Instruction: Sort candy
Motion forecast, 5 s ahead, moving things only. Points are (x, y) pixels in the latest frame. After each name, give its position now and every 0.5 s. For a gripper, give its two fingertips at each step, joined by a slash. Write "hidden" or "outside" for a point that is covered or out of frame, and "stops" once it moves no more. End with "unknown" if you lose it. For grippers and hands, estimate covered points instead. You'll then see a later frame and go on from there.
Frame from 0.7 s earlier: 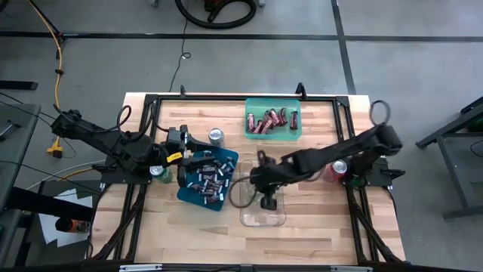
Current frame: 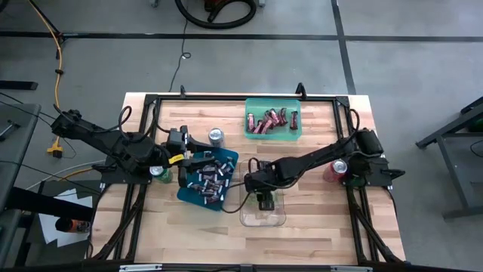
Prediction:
robot's left gripper: (214, 148)/(215, 159) (214, 148)/(215, 158) (219, 149)/(219, 152) (200, 147)/(200, 147) (194, 150)/(194, 150) (196, 152)/(196, 152) stops
robot's right gripper: (258, 196)/(257, 185) (282, 173)/(285, 161) (303, 163)/(303, 163) (302, 170)/(302, 170) (305, 169)/(305, 169) (309, 159)/(309, 159) (319, 156)/(319, 156) (325, 139)/(325, 139) (310, 150)/(310, 150) (304, 150)/(304, 150) (302, 150)/(302, 150)

